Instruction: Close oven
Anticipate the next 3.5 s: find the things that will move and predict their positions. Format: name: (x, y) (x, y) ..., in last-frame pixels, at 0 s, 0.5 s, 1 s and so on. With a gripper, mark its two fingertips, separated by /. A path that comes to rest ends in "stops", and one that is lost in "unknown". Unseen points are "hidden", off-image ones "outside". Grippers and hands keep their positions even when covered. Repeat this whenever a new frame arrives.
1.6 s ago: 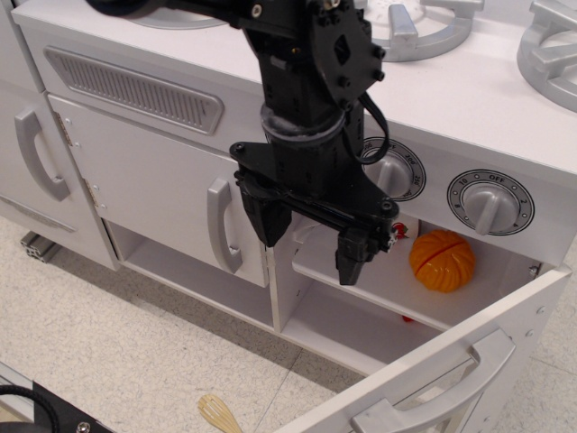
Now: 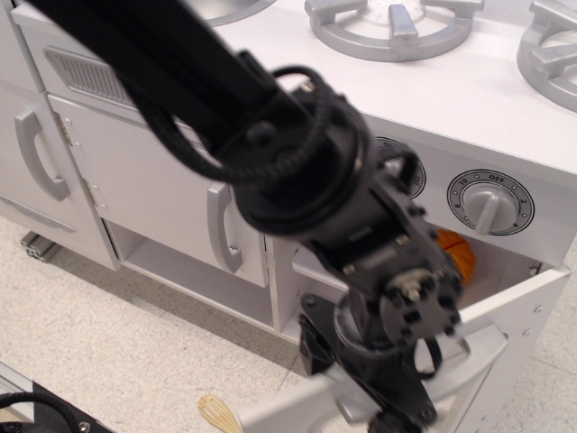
white oven door with window: (398, 417) (390, 396) (382, 375) (379, 366) (379, 356) (382, 335) (387, 318) (390, 304)
black robot gripper: (311, 373)/(378, 431) (304, 366)/(370, 427) (296, 358)/(362, 422) (286, 366)/(353, 419) (272, 356)/(339, 391) (263, 315)/(328, 343) (261, 284)/(325, 308) (259, 258)/(322, 280)

